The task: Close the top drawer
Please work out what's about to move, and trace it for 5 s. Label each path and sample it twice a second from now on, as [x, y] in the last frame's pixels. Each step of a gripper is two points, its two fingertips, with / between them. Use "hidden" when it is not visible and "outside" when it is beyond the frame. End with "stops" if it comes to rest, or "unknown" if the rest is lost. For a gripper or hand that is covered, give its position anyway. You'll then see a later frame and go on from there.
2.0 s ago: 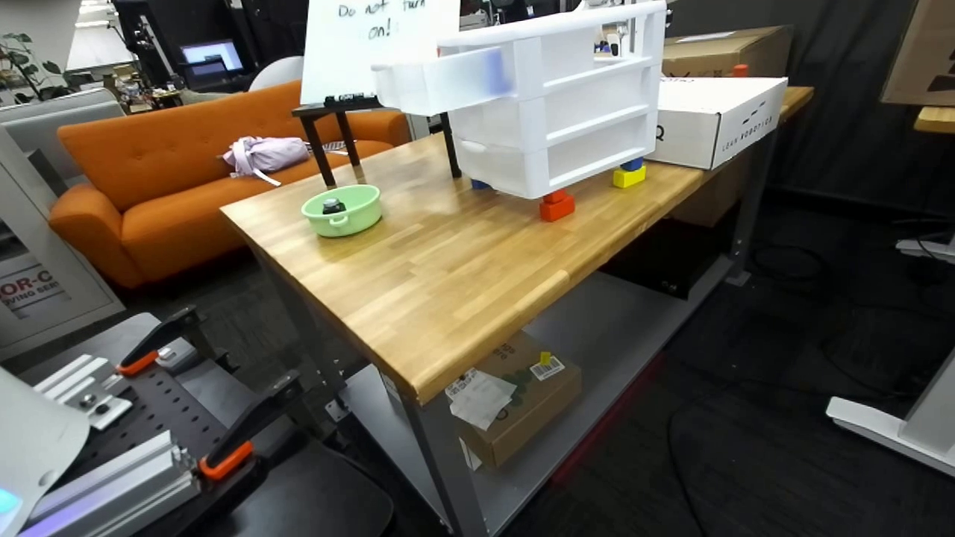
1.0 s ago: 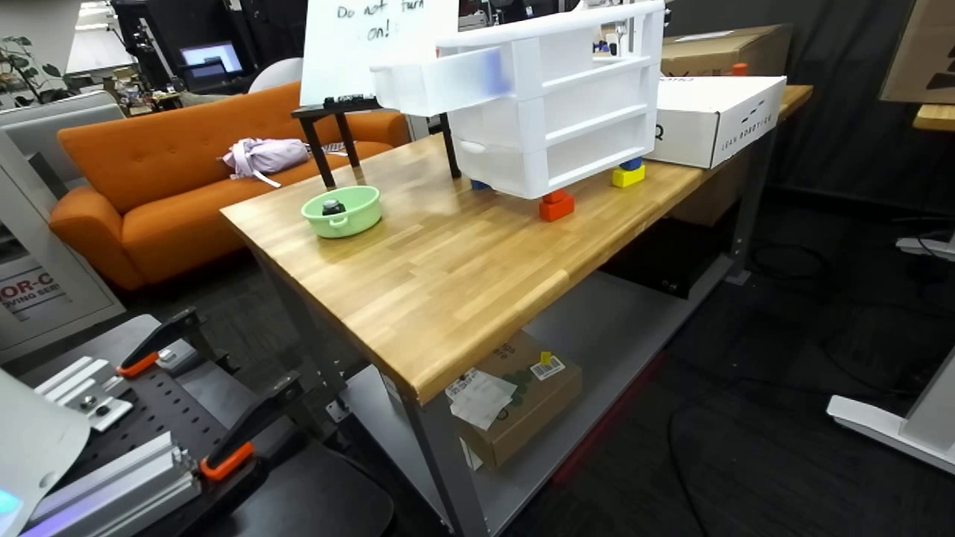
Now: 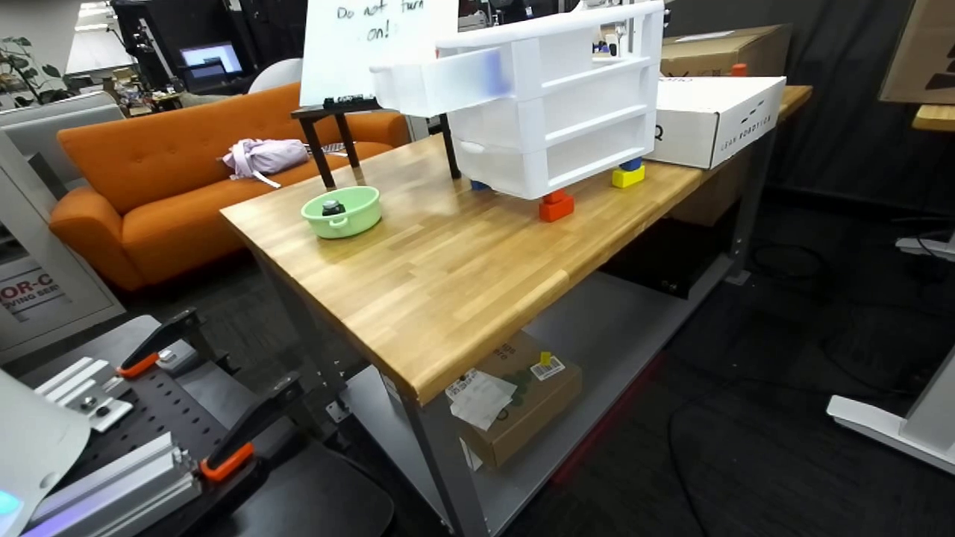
black two-finger robot gripper: outside outside [297, 63]/[330, 12] [296, 78]/[332, 29] [299, 86]/[333, 39] [306, 84]/[334, 40] [312, 82]/[336, 40] [316, 80]/[337, 39] [319, 78]/[338, 38] [320, 76]/[337, 37] [315, 78]/[328, 37]

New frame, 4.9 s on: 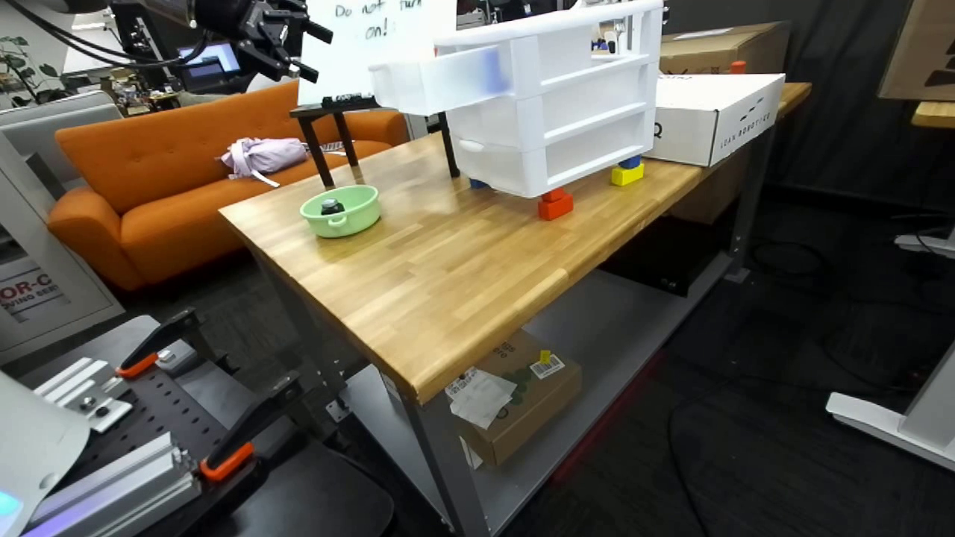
black two-finger robot gripper: [316, 78]/[331, 37] [319, 80]/[330, 35] [323, 84]/[331, 33] [326, 84]/[331, 27] [330, 74]/[332, 13] [346, 61]/[345, 1] [349, 61]/[346, 0] [349, 61]/[346, 0] [350, 62]/[347, 1] [353, 71]/[351, 11] [356, 69]/[356, 16]

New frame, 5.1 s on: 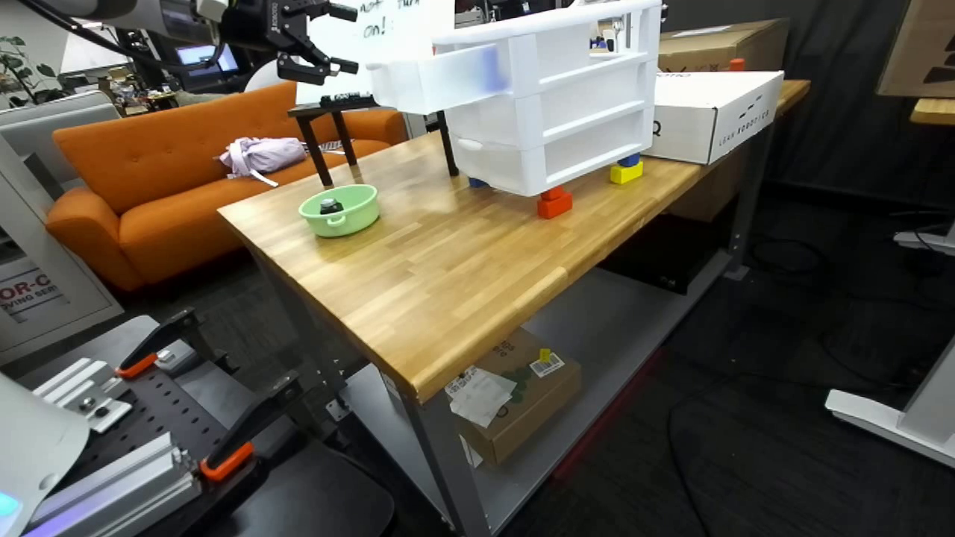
black two-finger robot gripper: [357, 69]/[357, 16] [373, 59]/[373, 32] [388, 52]/[388, 22] [396, 48]/[396, 12] [392, 54]/[391, 1] [390, 54]/[388, 0] [381, 53]/[379, 0] [369, 52]/[367, 0] [360, 52]/[357, 0] [362, 60]/[361, 3] [375, 68]/[375, 10]

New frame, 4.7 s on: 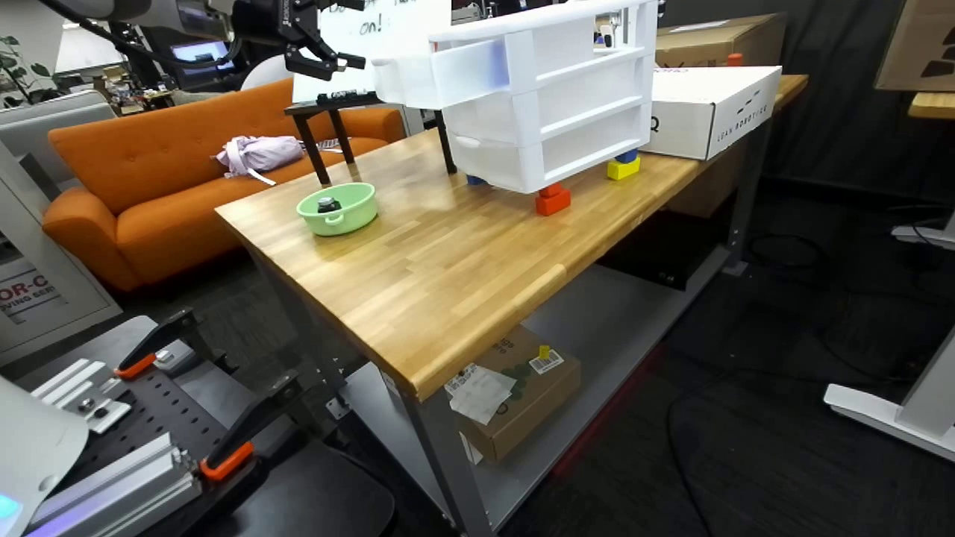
translucent white plastic drawer: [485, 66] [485, 66] [490, 61] [496, 57] [501, 55] [509, 51] [524, 46] [534, 44] [544, 43] [555, 42] [558, 42]
black two-finger robot gripper: [364, 63]/[364, 4] [384, 72]/[385, 14] [396, 68]/[398, 23] [407, 63]/[409, 33] [413, 61]/[414, 40] [421, 55]/[423, 33] [437, 48]/[440, 26] [451, 47]/[454, 26] [463, 45]/[466, 25] [473, 47]/[476, 27] [475, 51]/[480, 22]

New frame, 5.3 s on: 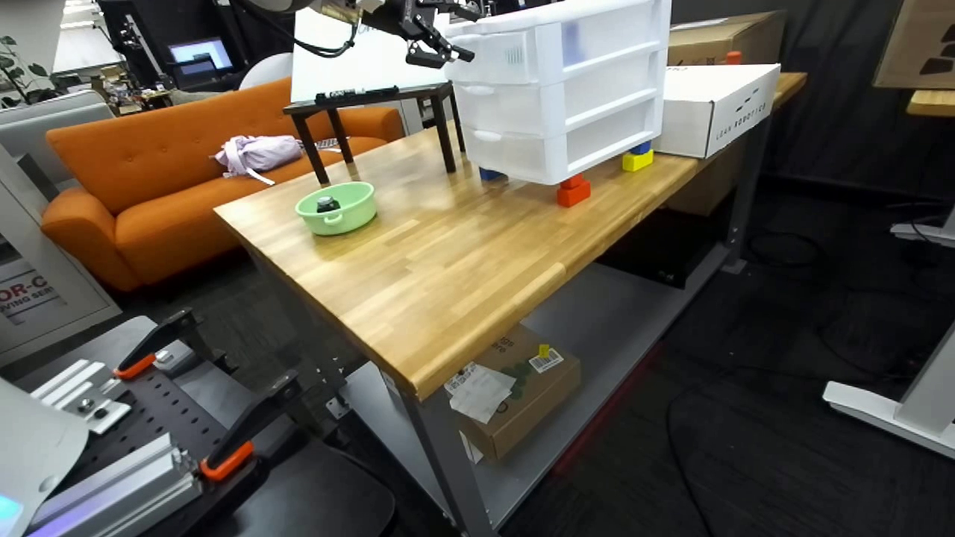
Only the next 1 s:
black two-finger robot gripper: [473, 57]/[479, 16] [441, 78]/[448, 23] [375, 95]/[380, 38]

